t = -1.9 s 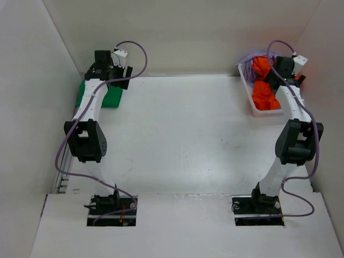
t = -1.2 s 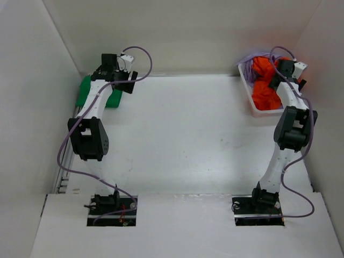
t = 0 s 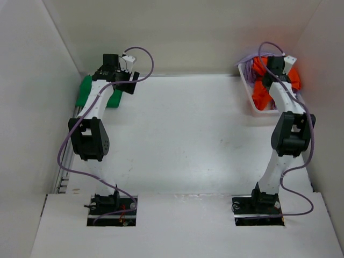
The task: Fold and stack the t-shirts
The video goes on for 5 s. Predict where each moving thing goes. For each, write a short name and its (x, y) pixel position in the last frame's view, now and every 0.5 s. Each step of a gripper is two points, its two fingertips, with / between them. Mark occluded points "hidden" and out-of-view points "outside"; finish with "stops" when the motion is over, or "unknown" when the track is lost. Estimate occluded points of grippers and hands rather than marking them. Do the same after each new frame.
orange t-shirt: (273, 81) (244, 80) (205, 111) (201, 135) (201, 135) (200, 137) (180, 129) (158, 117) (185, 134) (179, 138) (166, 139)
robot's left gripper: (120, 84)/(134, 90) (98, 84)/(115, 88) (90, 92)/(110, 96) (125, 109)/(140, 117) (101, 108)/(118, 111) (99, 106)/(117, 109) (98, 106)/(116, 108) (100, 105)/(118, 107) (101, 105)/(119, 108) (109, 106)/(127, 110) (96, 109)/(114, 112)
robot's right gripper: (275, 86)/(275, 86) (248, 20)/(248, 20) (219, 77)/(219, 77) (204, 123)/(215, 123) (160, 117)/(174, 112) (168, 125)/(169, 124) (159, 102)/(159, 102) (188, 93)/(188, 93) (197, 93)/(197, 93) (196, 91)/(196, 91) (148, 146)/(156, 140)

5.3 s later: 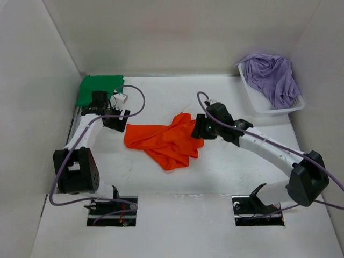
orange t-shirt: (167, 140) (167, 140) (163, 139) (167, 112) (165, 114) (168, 109) (173, 105) (179, 114) (176, 122) (174, 117) (171, 115)
robot's left gripper: (109, 122)/(124, 128) (122, 125)/(134, 130) (124, 126)/(125, 126) (86, 67)/(89, 68) (76, 76)/(79, 77) (106, 66)/(108, 67) (102, 59)/(105, 60) (121, 131)/(123, 132) (120, 142)/(122, 143) (118, 126)/(120, 128) (109, 116)/(114, 118)
robot's right gripper: (191, 135)/(198, 135) (192, 149)/(199, 151) (194, 153)/(194, 153) (236, 85)/(236, 85) (259, 95)/(259, 95) (224, 61)/(224, 61) (238, 66)/(238, 66) (221, 150)/(221, 150) (217, 148)/(217, 148) (217, 127)/(217, 127) (215, 121)/(215, 121)

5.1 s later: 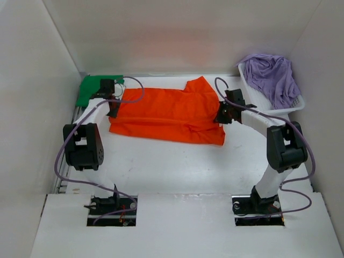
orange t-shirt: (171, 114) (172, 114) (172, 113) (172, 114) (172, 124) (171, 129) (171, 130) (171, 130) (170, 130) stops
robot's left gripper: (108, 114)/(112, 116) (100, 121)/(110, 123) (107, 128)/(117, 130) (115, 129)/(116, 130) (110, 140)/(112, 140) (106, 139)/(114, 144) (116, 138)/(121, 146) (117, 136)/(120, 143) (117, 142)/(118, 144) (111, 129)/(113, 131) (95, 116)/(105, 122)
robot's right gripper: (214, 121)/(214, 121) (212, 111)/(219, 113) (217, 131)/(227, 135) (218, 138)/(219, 138) (221, 145)/(221, 145) (224, 150)/(230, 153) (222, 150)/(228, 153) (221, 153)/(227, 156) (221, 153)/(227, 156) (221, 156)/(226, 158) (221, 145)/(226, 148)

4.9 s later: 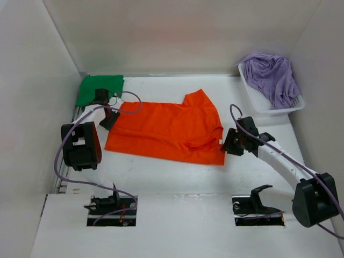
robot's left gripper: (98, 123)/(107, 128) (149, 104)/(156, 116) (192, 142)/(192, 154) (192, 149)/(192, 152) (190, 140)/(190, 141) (194, 145)/(194, 153) (191, 147)/(191, 151) (188, 142)/(188, 144) (182, 132)/(184, 136) (156, 122)/(163, 131) (103, 143)/(114, 150)
robot's right gripper: (221, 149)/(227, 151) (216, 139)/(221, 140) (213, 135)/(217, 137) (213, 138)/(214, 138) (212, 134)/(212, 134) (211, 131)/(211, 131) (211, 131)/(211, 131) (211, 131)/(211, 131) (209, 125)/(213, 127) (216, 117)/(225, 122) (217, 151)/(227, 155)

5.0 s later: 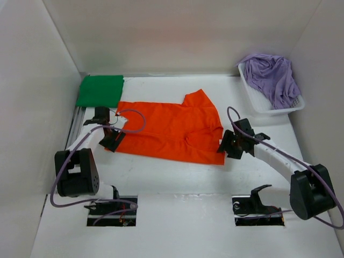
orange t-shirt: (168, 131) (168, 130) (168, 135) (167, 148) (167, 149) (166, 150) (166, 151) (166, 151) (166, 153) (165, 157) (165, 161)
robot's left gripper: (103, 143)/(114, 150) (105, 142)/(111, 145) (105, 152)/(106, 152) (101, 172)/(104, 173) (77, 138)/(90, 140) (99, 124)/(110, 124) (104, 124)/(114, 123) (110, 123)/(112, 123) (110, 125)/(112, 125) (108, 140)/(110, 141) (106, 133)/(108, 134)
robot's right gripper: (217, 151)/(226, 155) (215, 158)/(221, 160) (219, 162)/(219, 162) (224, 172)/(224, 172) (216, 138)/(224, 141) (194, 100)/(204, 102) (193, 105)/(201, 106) (195, 110)/(195, 110) (206, 119)/(206, 119) (214, 149)/(214, 149) (211, 154)/(211, 154)

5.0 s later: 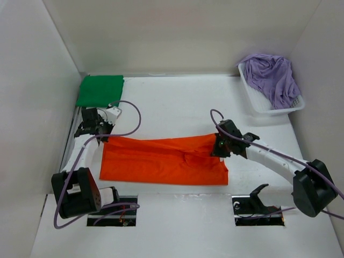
orange t-shirt: (165, 161) (164, 157) (165, 161) (166, 162) (166, 162) (166, 162) (166, 162) (166, 162) (166, 160) (166, 147) (166, 133)
robot's left gripper: (106, 133)/(108, 134) (110, 119)/(112, 120) (110, 136)/(112, 137) (106, 140)/(111, 145) (103, 139)/(110, 147) (114, 137)/(120, 144) (111, 148)/(115, 155) (97, 131)/(107, 140) (105, 140)/(112, 146) (105, 134)/(111, 139) (102, 131)/(113, 138)
robot's right gripper: (211, 154)/(211, 154) (213, 132)/(213, 132) (212, 157)/(212, 157) (209, 164)/(212, 165) (196, 148)/(197, 148) (187, 163)/(187, 163) (187, 167)/(187, 167) (209, 137)/(218, 140) (217, 143)/(218, 144) (204, 103)/(207, 103) (213, 111)/(223, 115)

